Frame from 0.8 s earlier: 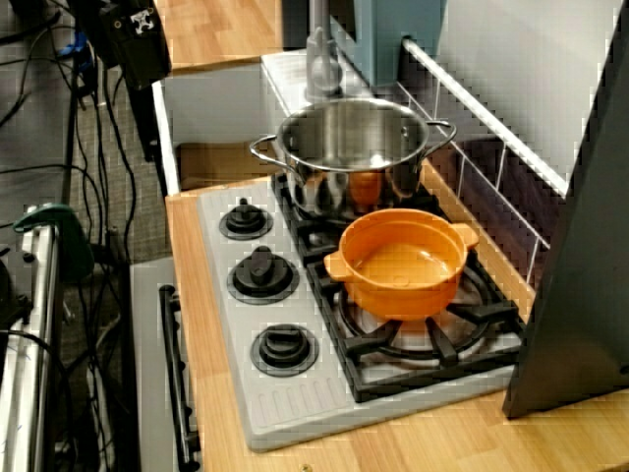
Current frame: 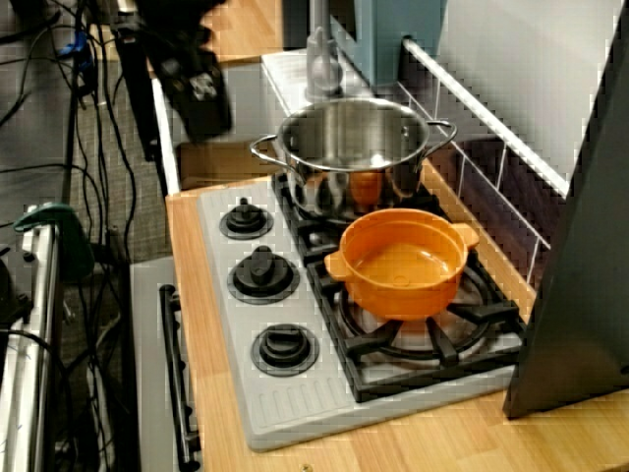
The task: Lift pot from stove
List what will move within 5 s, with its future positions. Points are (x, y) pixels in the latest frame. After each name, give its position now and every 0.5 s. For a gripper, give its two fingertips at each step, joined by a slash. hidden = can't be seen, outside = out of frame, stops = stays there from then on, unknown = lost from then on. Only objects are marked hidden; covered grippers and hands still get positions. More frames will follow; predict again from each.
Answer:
orange plastic pot: (402, 263) (402, 263) (402, 263) (402, 263) (402, 263) (402, 263) (393, 258) (371, 243) (347, 214) (322, 165) (288, 112)
black robot gripper: (209, 135)/(180, 98) (295, 204)/(274, 157) (365, 257)/(351, 203) (411, 286)/(399, 228) (419, 304)/(409, 259) (416, 318)/(410, 291) (402, 324)/(398, 309) (387, 305)/(383, 290) (368, 273)/(365, 258) (346, 221)/(341, 206) (313, 163)/(308, 148)

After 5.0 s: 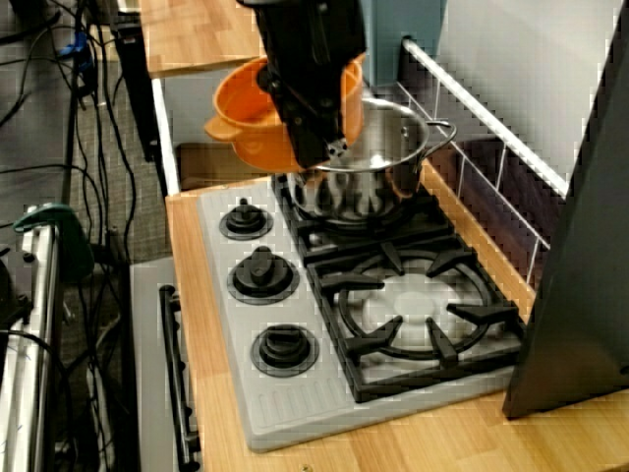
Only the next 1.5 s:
orange plastic pot: (288, 112) (281, 72) (274, 37) (269, 9)
black robot gripper: (313, 163)/(308, 148) (308, 118)/(303, 104) (304, 78)/(298, 63) (299, 43)/(293, 29)

